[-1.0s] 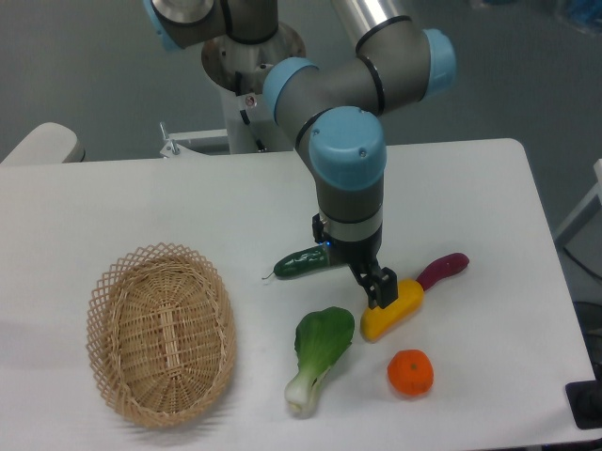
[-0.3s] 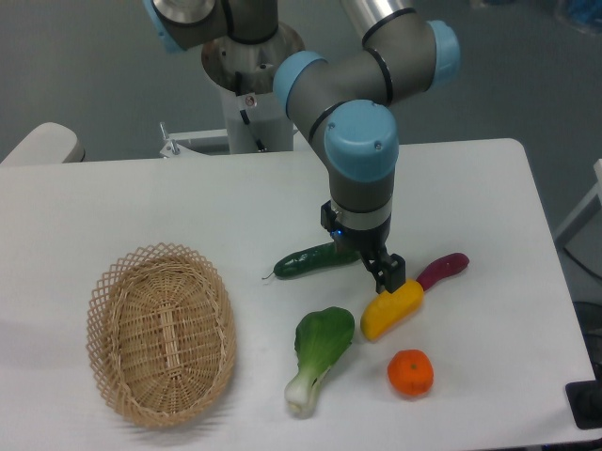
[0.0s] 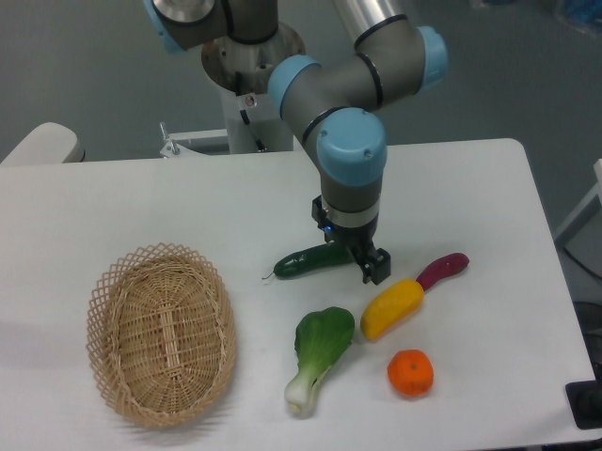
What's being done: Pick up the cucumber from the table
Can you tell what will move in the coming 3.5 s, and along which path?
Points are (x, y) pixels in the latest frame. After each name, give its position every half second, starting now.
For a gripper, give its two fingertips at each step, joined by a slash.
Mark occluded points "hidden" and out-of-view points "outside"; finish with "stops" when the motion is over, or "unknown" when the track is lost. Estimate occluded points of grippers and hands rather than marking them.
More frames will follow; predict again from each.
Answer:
dark green cucumber: (319, 258) (319, 258) (319, 258) (323, 259) (328, 260) (332, 262) (328, 282) (325, 296)
gripper: (370, 279)/(334, 241) (344, 266)/(313, 230) (330, 267)/(303, 232) (325, 266)/(307, 242) (323, 261)/(320, 256) (332, 262)/(328, 257) (328, 283)/(323, 278) (325, 300)/(320, 296)

